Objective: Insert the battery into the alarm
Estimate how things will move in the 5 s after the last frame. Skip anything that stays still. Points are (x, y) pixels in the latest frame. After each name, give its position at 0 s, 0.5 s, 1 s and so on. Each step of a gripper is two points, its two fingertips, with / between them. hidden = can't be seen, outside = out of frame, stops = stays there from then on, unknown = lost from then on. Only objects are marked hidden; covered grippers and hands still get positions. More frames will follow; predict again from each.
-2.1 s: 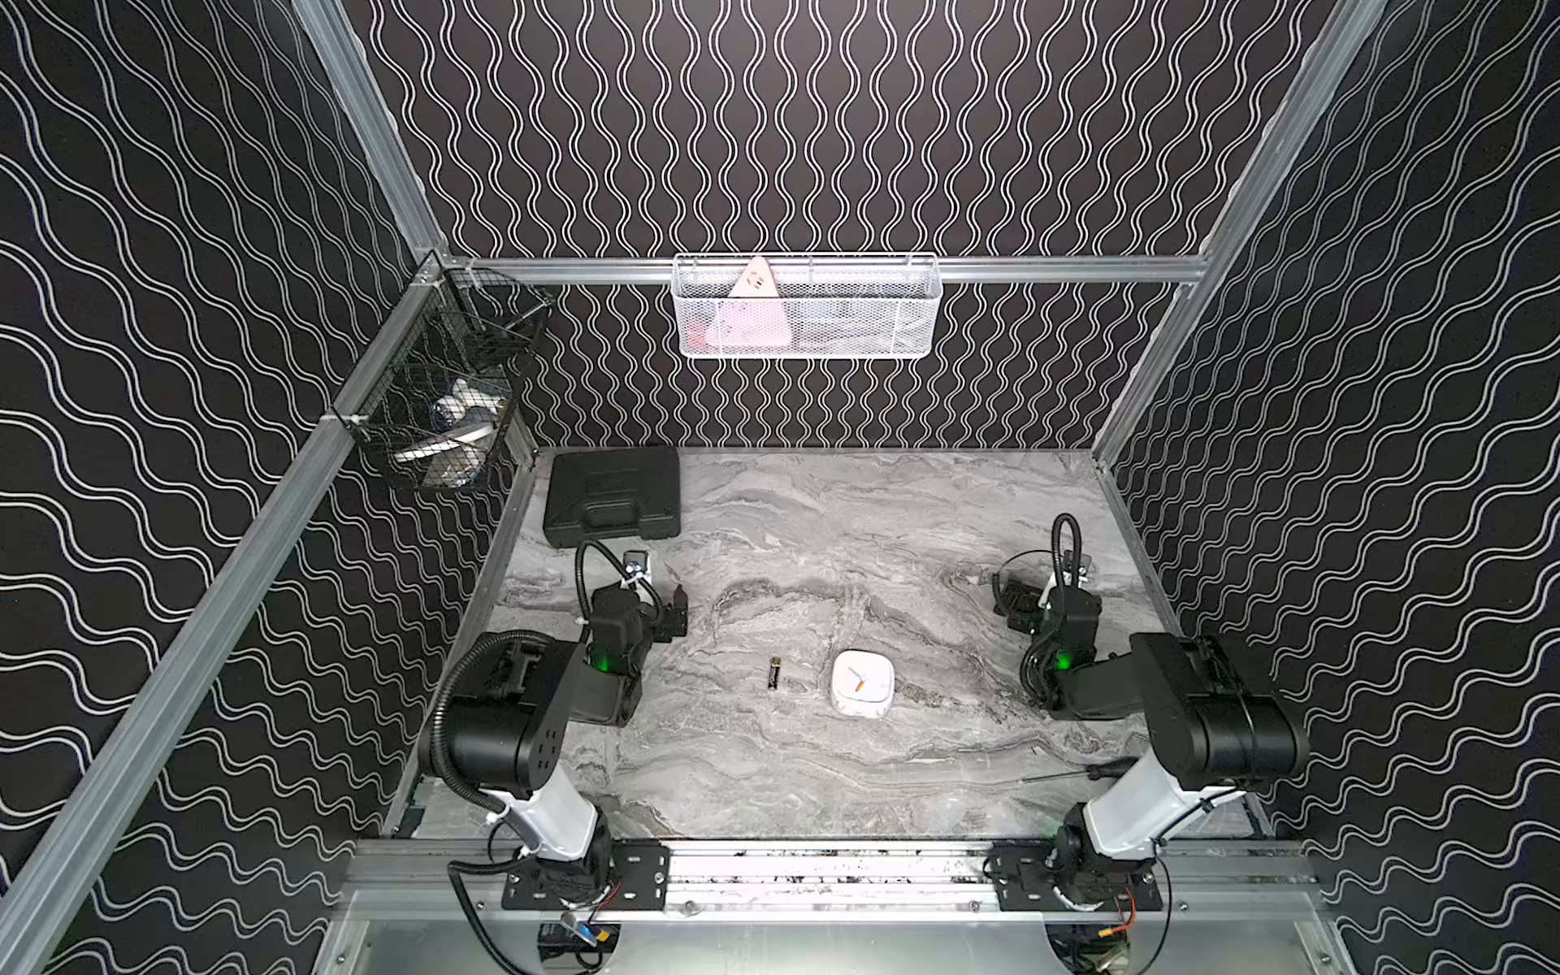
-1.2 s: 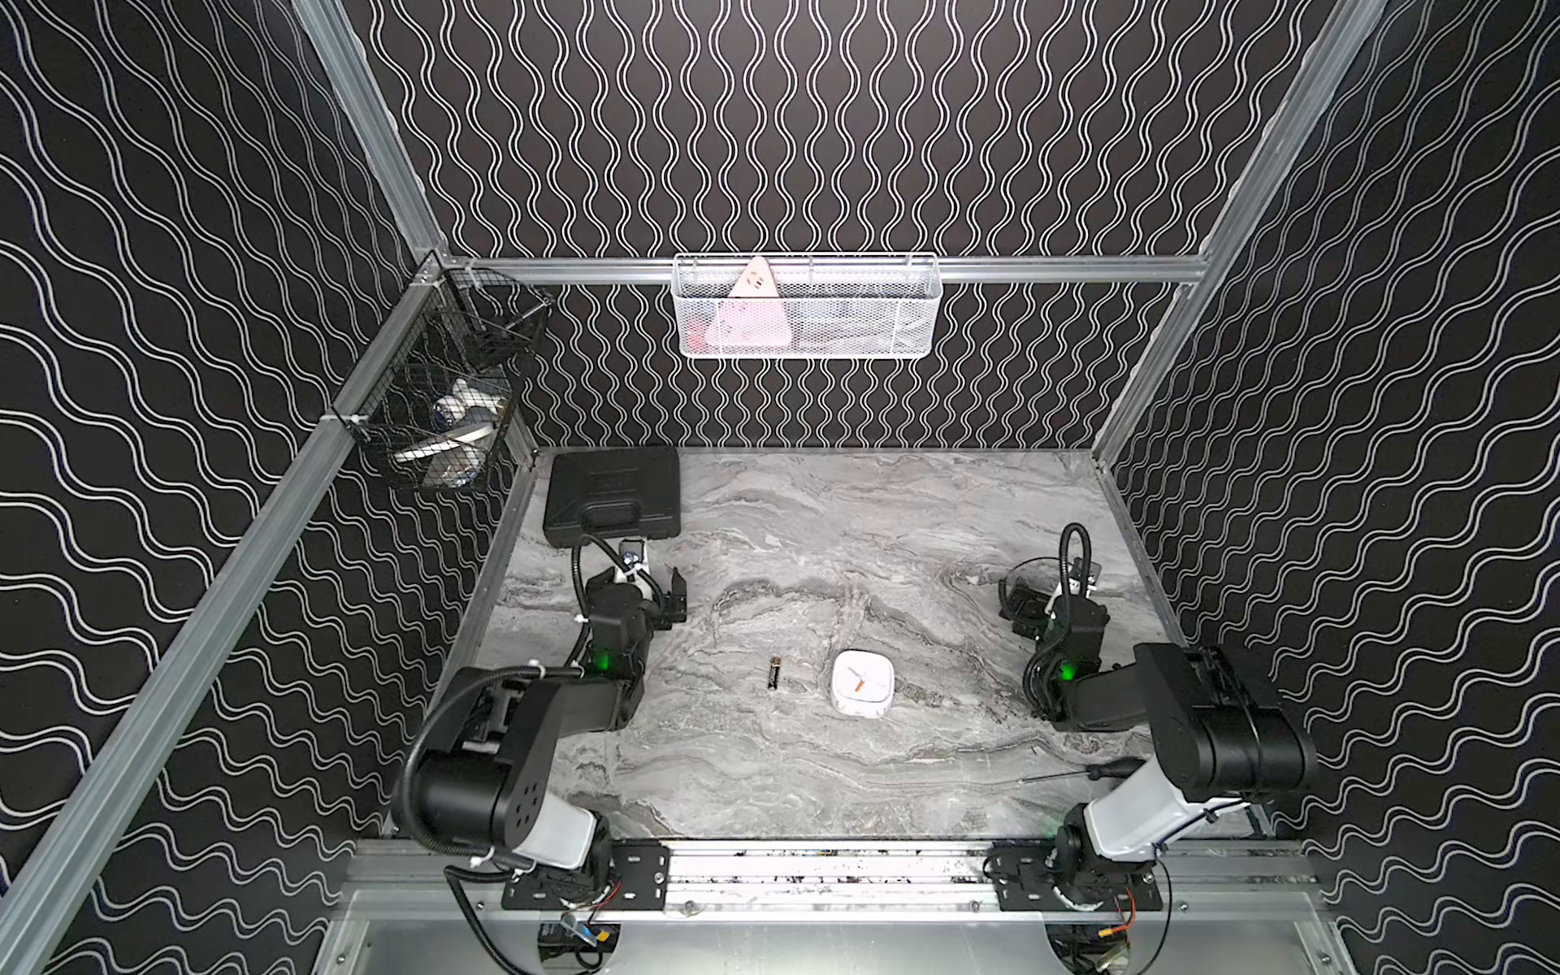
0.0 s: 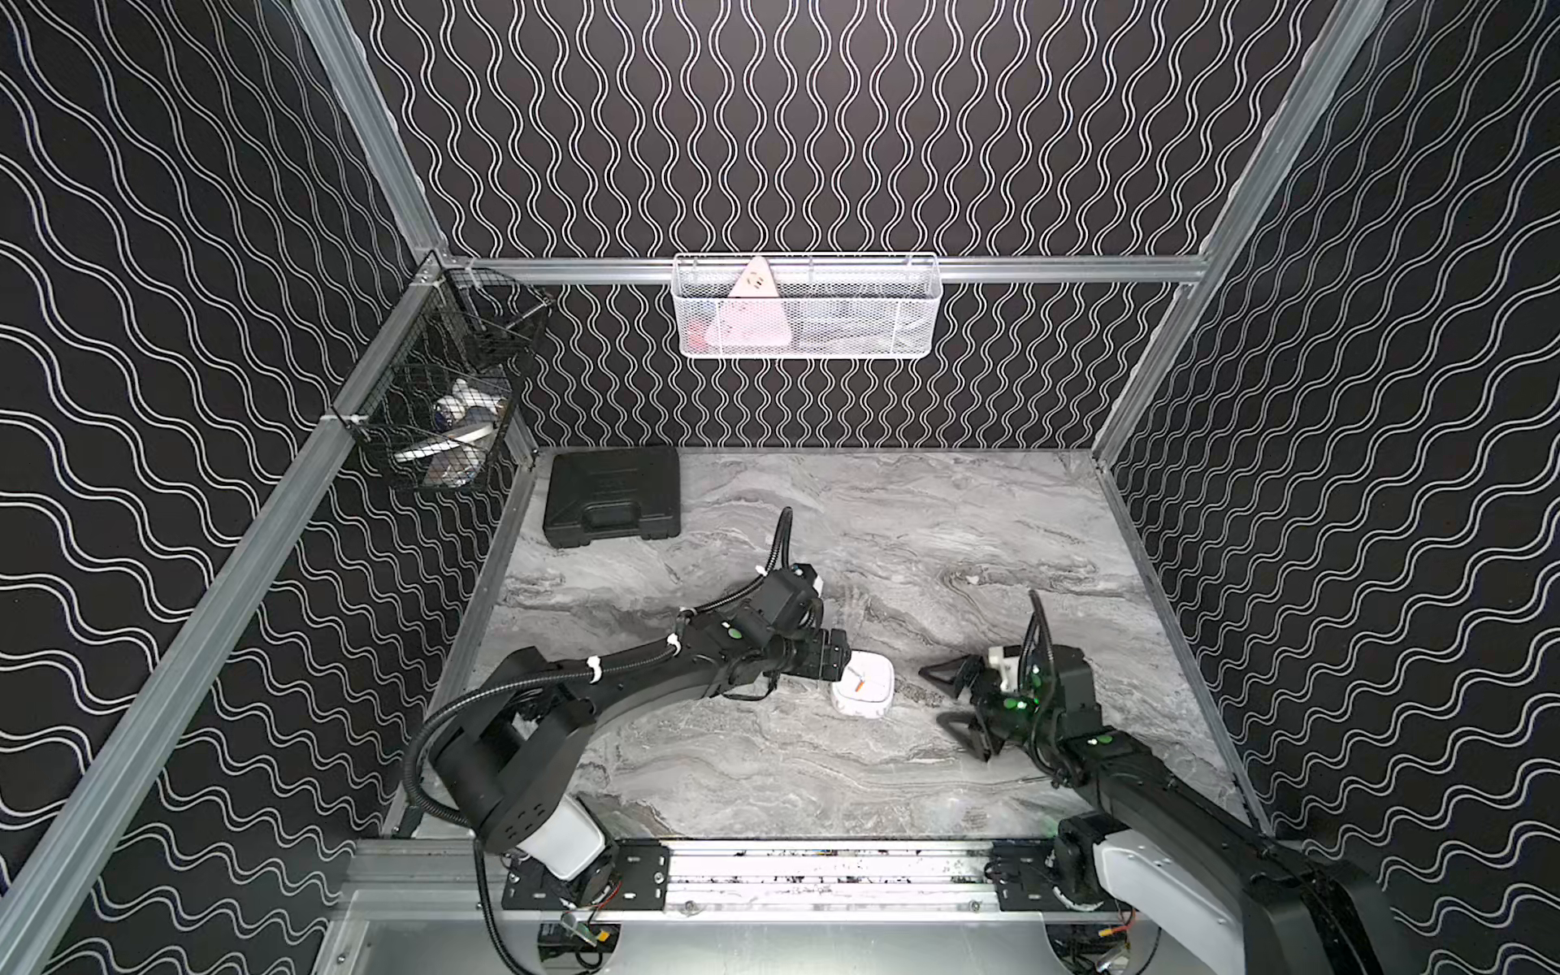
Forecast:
white alarm clock: (863, 682) (863, 682) (863, 682) (860, 680) (858, 678) (859, 664) (863, 648) (873, 643) stops
robot's left gripper: (799, 647)/(850, 654) (818, 677)/(842, 679) (821, 681)/(842, 682) (819, 682)/(842, 682) (818, 680)/(845, 681) (808, 653)/(845, 655) (773, 638)/(827, 637) (751, 615)/(801, 600) (703, 600)/(754, 577) (690, 607)/(743, 584) (700, 612)/(753, 592)
robot's right gripper: (922, 671)/(939, 716) (879, 690)/(893, 728) (878, 679)/(890, 712) (873, 677)/(882, 703) (873, 683)/(877, 702) (872, 675)/(875, 691) (879, 647)/(890, 659) (882, 647)/(905, 646) (875, 642)/(897, 630) (867, 658)/(883, 642) (869, 660)/(881, 644)

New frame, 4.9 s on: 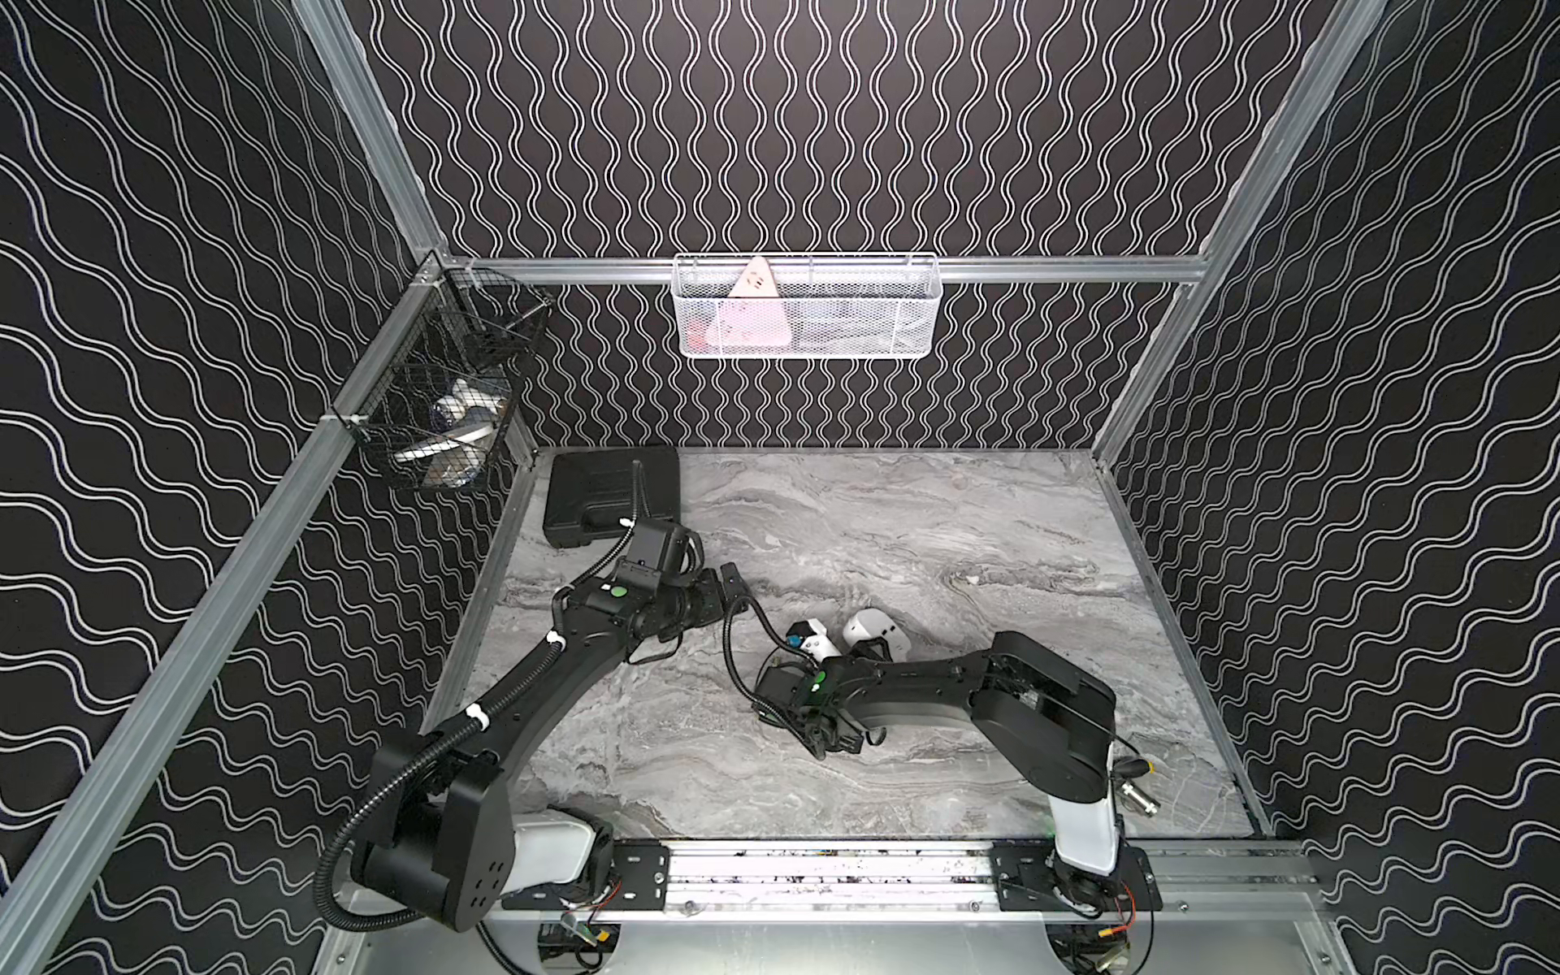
white battery cover: (887, 641) (887, 641) (887, 641) hidden (887, 641) (882, 641) (860, 634) stops
robot's left gripper: (698, 613)/(750, 591) (702, 612)/(755, 593) (704, 610)/(756, 592) (740, 614)/(794, 604) (807, 623)/(853, 618) (807, 623)/(853, 618) (789, 634)/(827, 623) (810, 636)/(837, 628) stops
robot's right gripper: (869, 659)/(882, 643) (873, 669)/(884, 650) (859, 681)/(885, 648) (868, 649)/(917, 636) (903, 627)/(931, 652) (884, 625)/(905, 647) (855, 615)/(869, 627) (860, 634)/(873, 646) (866, 615)/(880, 626) stops

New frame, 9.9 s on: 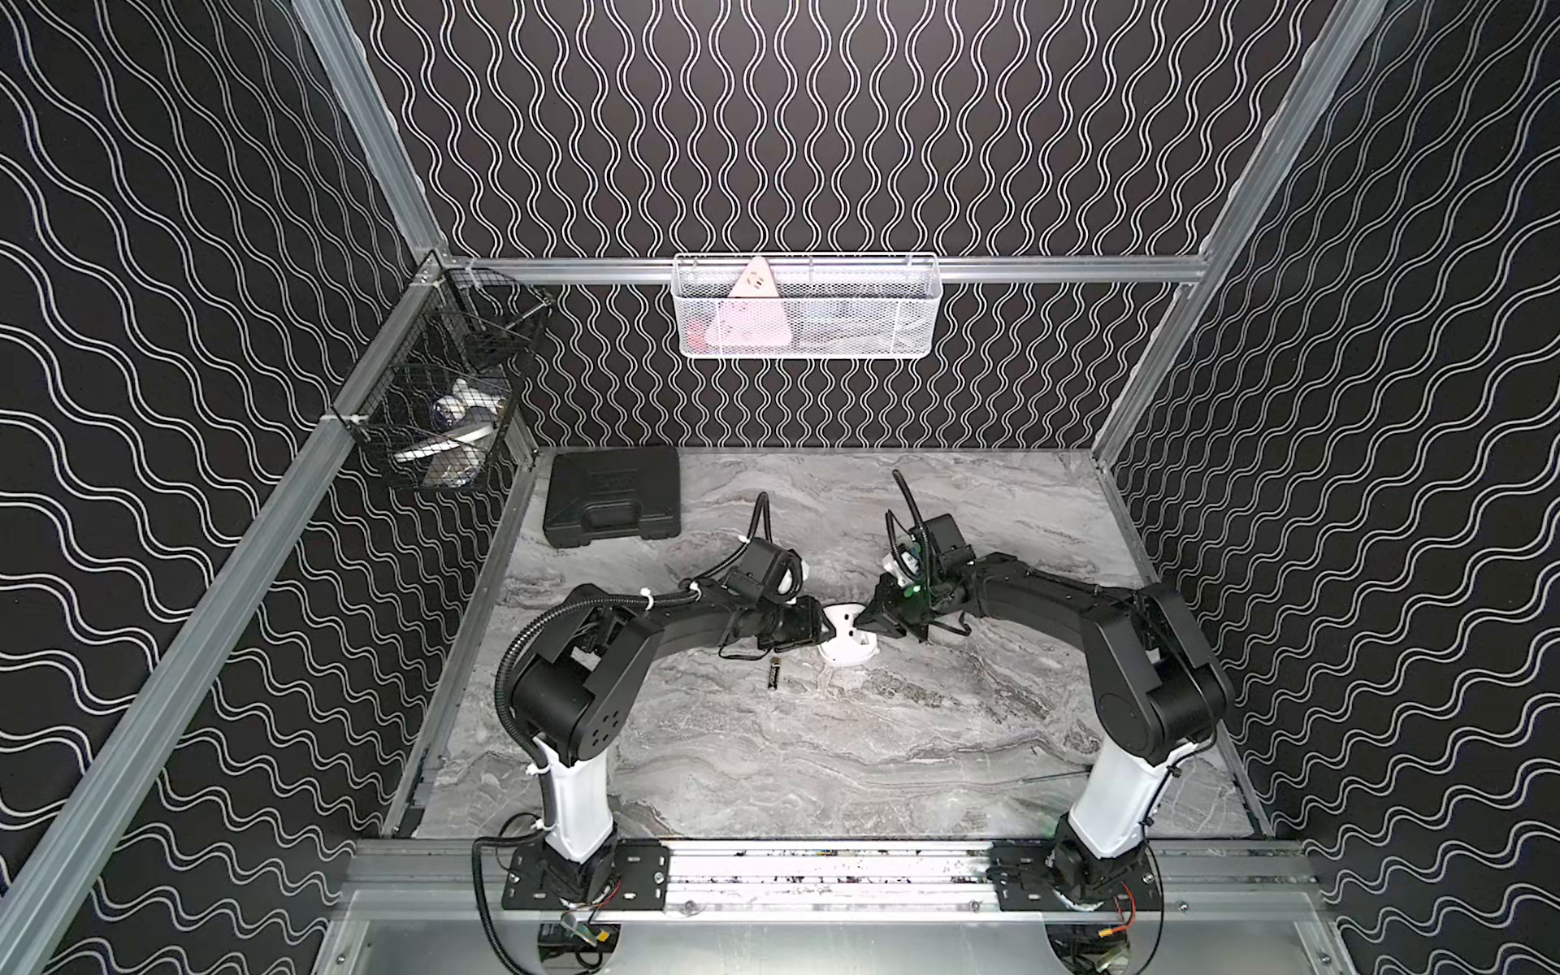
small black battery: (773, 673) (773, 673) (773, 673) (773, 673) (773, 673) (773, 673) hidden hidden (833, 615) (858, 602) (858, 602)
white battery cover: (863, 629) (863, 622) (914, 634) (921, 639) (927, 645) stops
robot's left gripper: (814, 639)/(834, 634) (814, 639)/(834, 635) (812, 640)/(833, 635) (807, 641)/(831, 636) (782, 624)/(819, 623) (762, 667)/(790, 672) (763, 680)/(782, 684) (775, 674)/(781, 675) (833, 623)/(839, 624) (856, 611)/(861, 612) (858, 613)/(863, 614)
robot's right gripper: (854, 624)/(856, 625) (857, 615)/(858, 615) (911, 625)/(912, 625) (926, 640)/(938, 643) (921, 616)/(942, 623) (911, 616)/(932, 625) (909, 617)/(931, 627) (906, 612)/(927, 622) (883, 587)/(898, 595) (847, 591)/(860, 594) (851, 593)/(858, 595)

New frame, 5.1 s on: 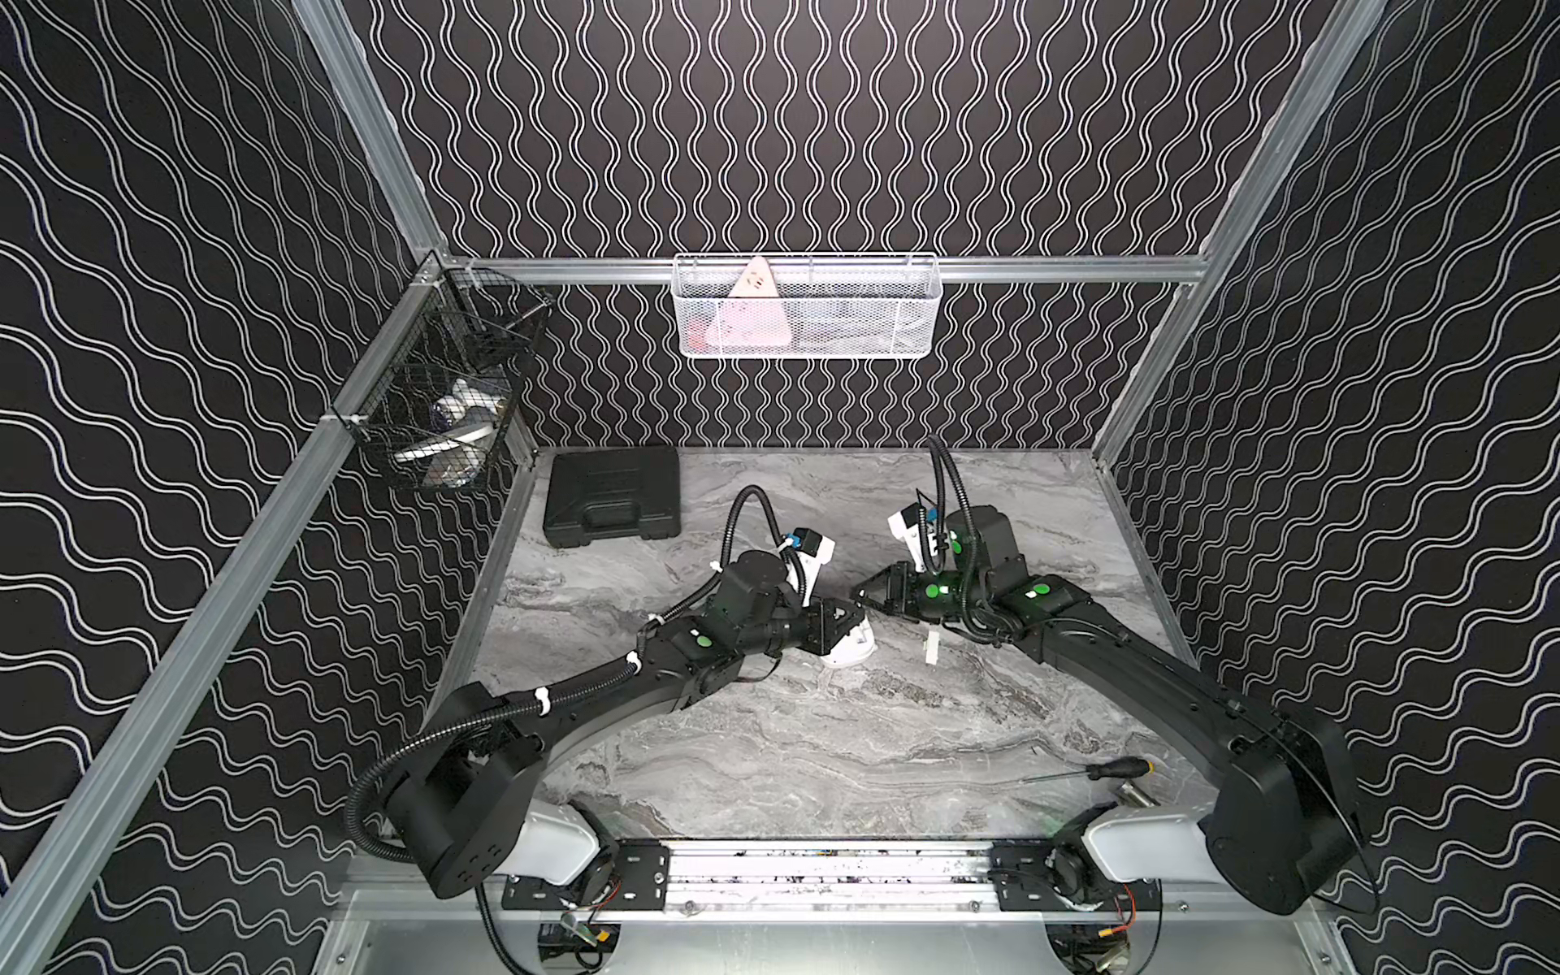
robot's left gripper: (858, 613)/(863, 614) (844, 610)/(877, 618) (777, 615)/(821, 603) (789, 645)/(825, 634) (798, 647)/(831, 638) stops
robot's right gripper: (853, 593)/(857, 594) (856, 591)/(860, 592) (867, 586)/(872, 586) (855, 600)/(859, 598) (848, 605)/(853, 603) (851, 616)/(855, 614) (844, 623)/(856, 619) (848, 614)/(863, 609) (859, 627)/(860, 627) (851, 607)/(861, 604) (849, 606)/(854, 605)

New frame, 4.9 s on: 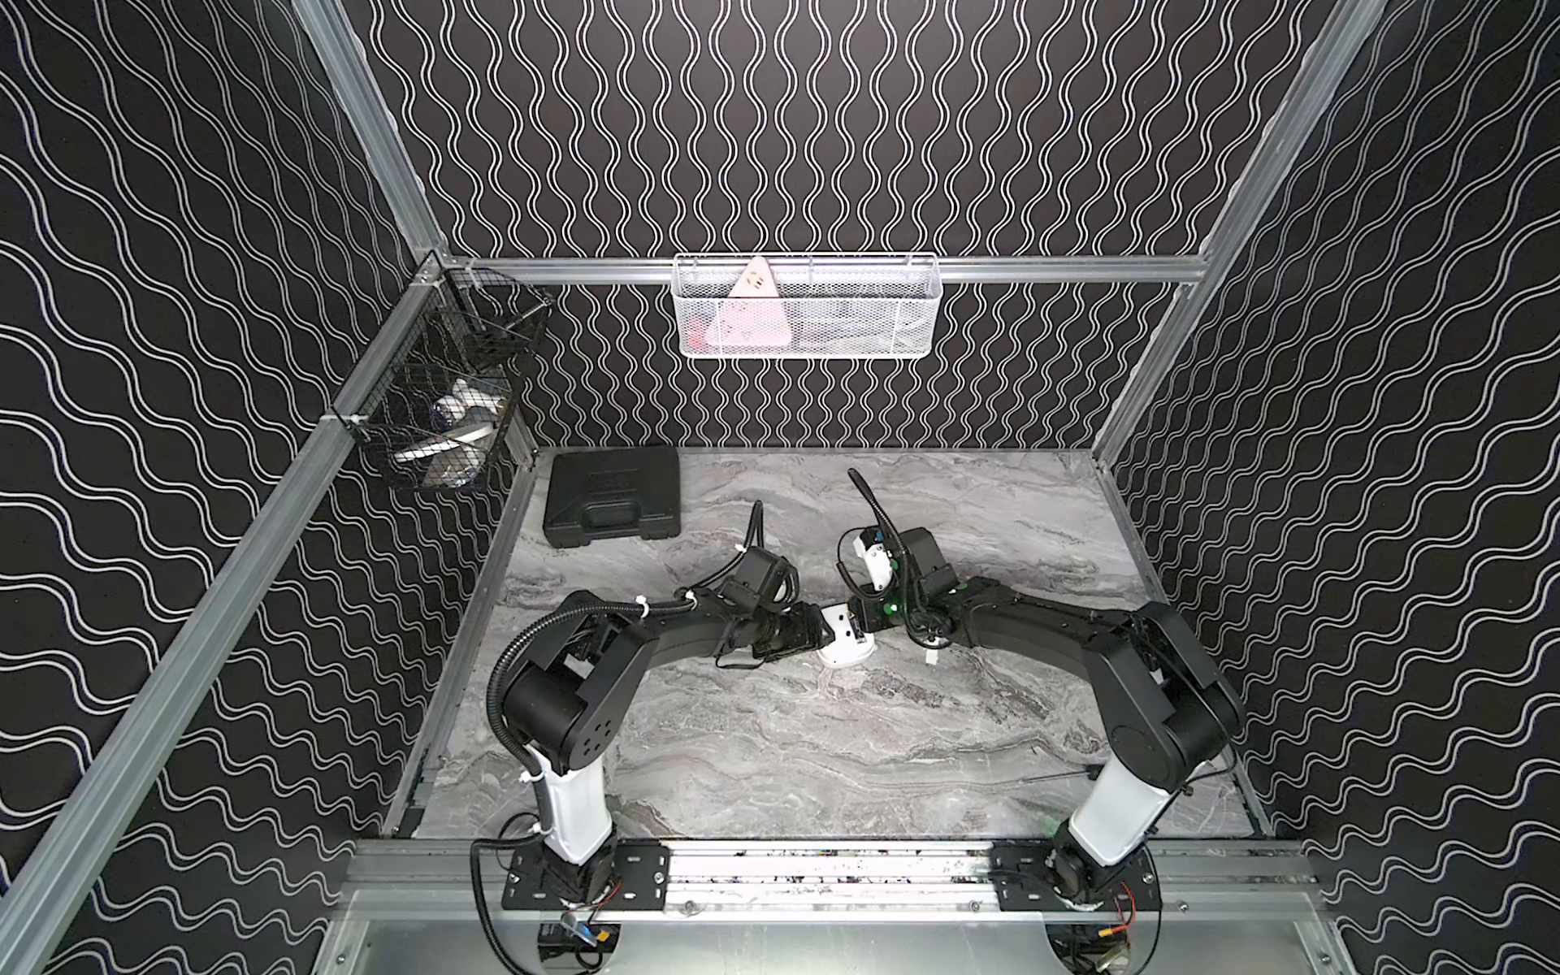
robot's left gripper: (802, 648)/(833, 640) (802, 647)/(833, 640) (803, 648)/(833, 640) (798, 648)/(835, 639) (775, 640)/(825, 628) (753, 637)/(804, 622) (757, 639)/(807, 626) (765, 641)/(815, 631) (764, 641)/(814, 631) (763, 641)/(814, 632) (810, 629)/(857, 628)
robot's right gripper: (849, 606)/(855, 604) (849, 608)/(851, 608) (851, 614)/(853, 614) (898, 577)/(923, 582) (900, 616)/(909, 620) (863, 640)/(870, 642) (900, 619)/(918, 625) (925, 632)/(932, 634) (925, 640)/(929, 642) (925, 637)/(926, 638) (920, 610)/(921, 610)

